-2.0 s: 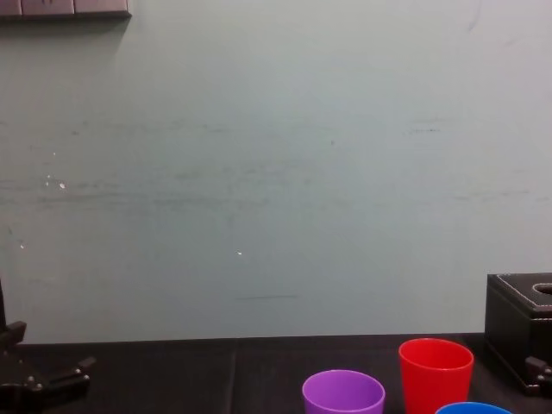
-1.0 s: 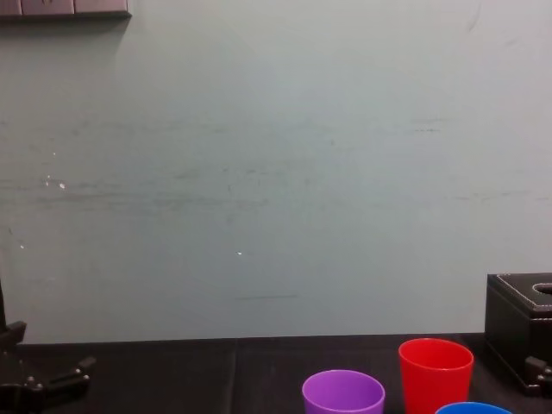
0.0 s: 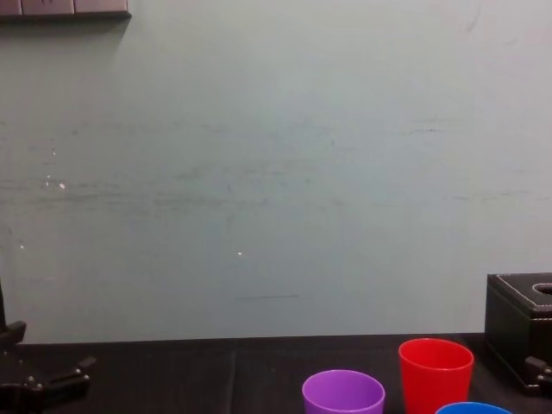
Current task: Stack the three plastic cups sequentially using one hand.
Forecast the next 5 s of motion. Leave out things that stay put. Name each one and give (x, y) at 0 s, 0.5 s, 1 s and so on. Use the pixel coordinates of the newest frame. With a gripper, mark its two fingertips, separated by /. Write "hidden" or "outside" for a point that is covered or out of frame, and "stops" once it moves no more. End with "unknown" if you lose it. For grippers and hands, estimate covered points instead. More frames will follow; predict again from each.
blue plastic cup: (471, 412) (471, 412) (471, 412) (471, 412) (471, 412) (471, 412) (471, 412) (471, 412) (471, 412) (467, 412) (484, 402)
right gripper: (528, 366)/(550, 341) outside outside outside outside outside outside outside outside outside (444, 385)/(511, 361)

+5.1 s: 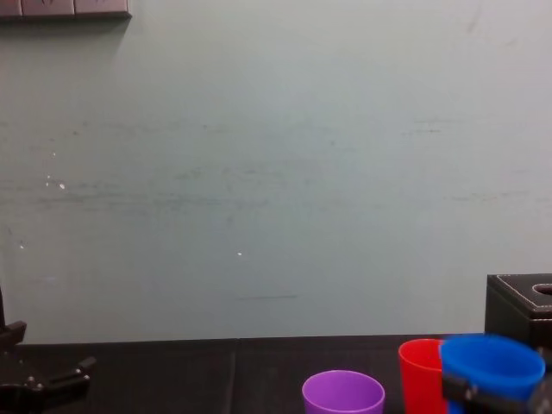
blue plastic cup: (488, 399) (479, 302) (453, 275) (441, 287) (440, 304) (438, 321) (438, 336) (439, 348) (442, 358) (440, 360) (442, 373)
right gripper: (444, 385)/(511, 361) (434, 278)/(499, 264) (413, 250)/(473, 238) (402, 265)/(460, 251) (401, 284)/(458, 269) (400, 303)/(456, 287) (400, 319)/(456, 302) (402, 332)/(457, 314) (404, 343)/(459, 324) (400, 344)/(455, 326) (398, 345)/(451, 324)

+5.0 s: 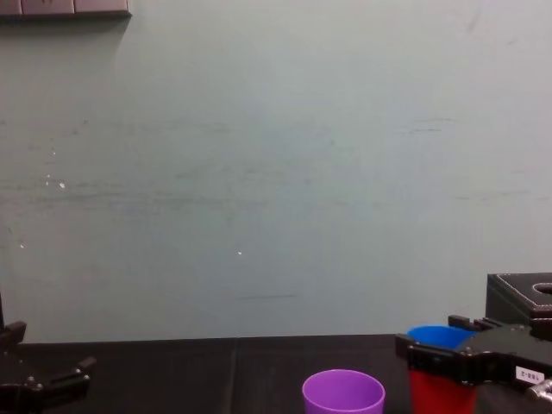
right gripper: (398, 345)/(451, 324) (398, 337)/(456, 314) (407, 316)/(467, 293) (405, 354)/(466, 321) (382, 408)/(446, 386) (348, 412)/(415, 407) (325, 412)/(392, 396) (306, 412)/(375, 385) (294, 412)/(364, 377) stops

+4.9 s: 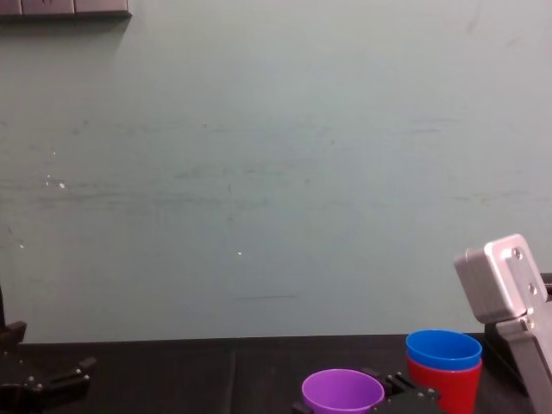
purple plastic cup: (343, 412) (347, 412) (346, 412) (344, 401) (342, 318) (412, 259) (452, 267) (450, 284) (447, 291) (442, 296) (439, 307)
right gripper: (294, 412)/(363, 376) (298, 410)/(361, 380) (299, 408)/(359, 381) (298, 387)/(356, 361) (295, 292)/(355, 276) (366, 234)/(426, 219) (407, 241)/(468, 227) (406, 258)/(466, 244) (403, 266)/(462, 251) (398, 271)/(456, 257) (396, 283)/(453, 268)

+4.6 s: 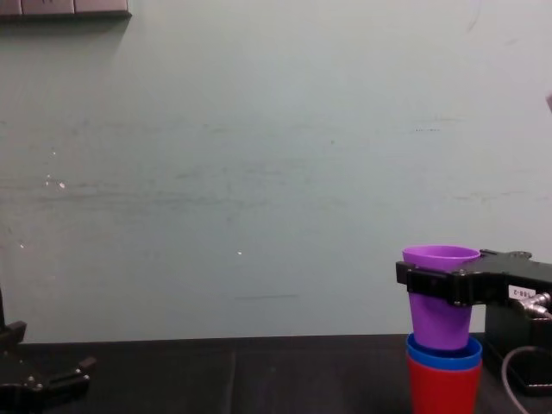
purple plastic cup: (441, 297) (439, 310) (438, 323) (440, 339) (441, 346) (441, 353) (442, 364) stops
right gripper: (398, 272)/(455, 258) (396, 286)/(452, 271) (395, 300)/(451, 285) (398, 319)/(453, 302) (398, 326)/(455, 308) (396, 326)/(455, 307) (395, 321)/(458, 299) (399, 305)/(467, 283) (428, 349)/(507, 328) (467, 395)/(550, 397) (469, 406)/(550, 405)

